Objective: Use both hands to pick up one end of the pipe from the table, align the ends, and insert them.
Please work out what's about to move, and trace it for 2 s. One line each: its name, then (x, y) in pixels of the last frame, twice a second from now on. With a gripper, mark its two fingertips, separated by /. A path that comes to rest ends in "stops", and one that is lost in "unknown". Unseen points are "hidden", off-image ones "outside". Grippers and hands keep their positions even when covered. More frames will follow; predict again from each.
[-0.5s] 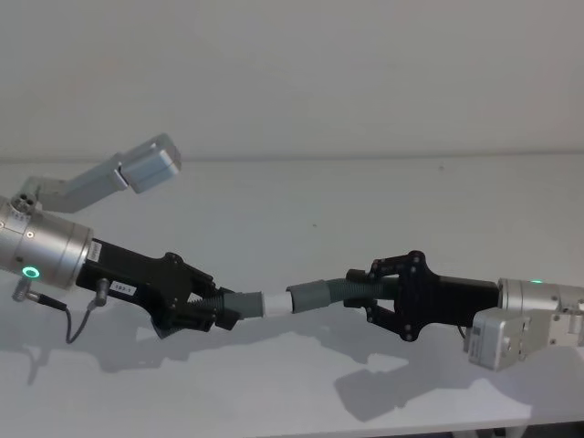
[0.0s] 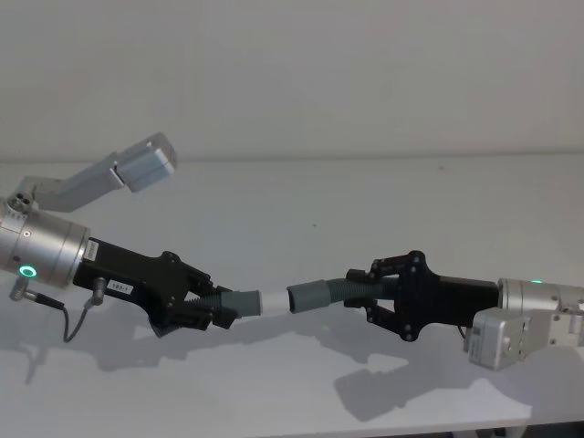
gray pipe with white connector: (224, 306) (228, 308) (231, 305) (238, 303) (243, 302)
robot's left gripper: (231, 300)/(233, 316) (235, 303)/(236, 318) (237, 301)/(239, 317) (244, 292)/(245, 308) (252, 300)/(254, 315)

